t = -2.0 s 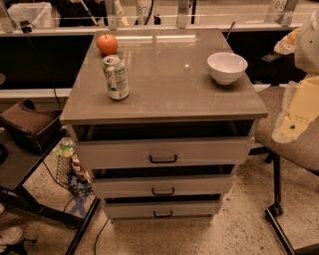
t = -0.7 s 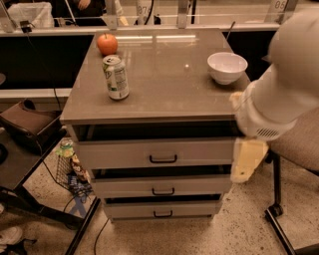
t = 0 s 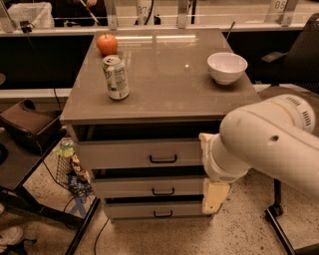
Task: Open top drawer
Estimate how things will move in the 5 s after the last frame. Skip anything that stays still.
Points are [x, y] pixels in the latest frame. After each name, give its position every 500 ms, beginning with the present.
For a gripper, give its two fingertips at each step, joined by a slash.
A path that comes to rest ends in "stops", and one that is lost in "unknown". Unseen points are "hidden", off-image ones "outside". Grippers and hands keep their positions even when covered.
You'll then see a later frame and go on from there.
grey drawer with black handle: [164, 145] [164, 145] [164, 145] [164, 145] [164, 145] [164, 146] [164, 146] [164, 149] [164, 154] [164, 156] [164, 158]
robot gripper with yellow fingers: [201, 136]/[208, 212] [196, 137]/[204, 211] [182, 141]/[189, 212] [171, 146]/[175, 214] [165, 148]/[169, 215] [165, 150]/[169, 210] [164, 157]/[166, 200] [164, 165]/[165, 186] [164, 174]/[164, 180] [165, 177]/[166, 183] [167, 179]/[168, 186]

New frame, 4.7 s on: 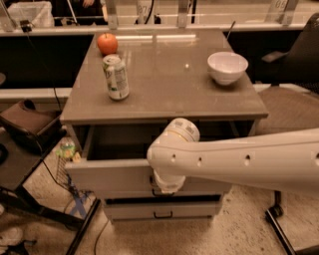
robot gripper with yellow fingers: [166, 178]/[166, 184] [168, 180]/[168, 186] [169, 182]/[170, 188] [174, 183]/[175, 189] [190, 182]/[191, 189] [200, 181]/[201, 187] [192, 177]/[194, 184] [186, 173]/[188, 180] [185, 171]/[186, 178] [186, 164]/[187, 171] [190, 152]/[191, 159]

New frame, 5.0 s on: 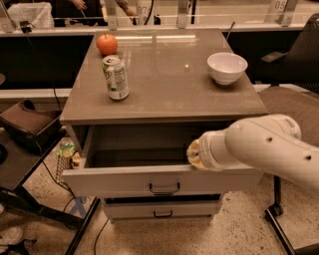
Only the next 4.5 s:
grey drawer with black handle: [164, 161] [164, 161] [165, 162] [165, 166] [165, 175] [166, 185] [167, 195] stops
robot gripper with yellow fingers: [190, 152]/[191, 159] [193, 149]/[195, 156] [193, 154]/[195, 160] [193, 162]/[195, 168] [197, 171]/[199, 177] [204, 186]/[206, 192] [213, 207]/[215, 214] [212, 203]/[216, 215] [210, 194]/[218, 223] [209, 188]/[220, 228]

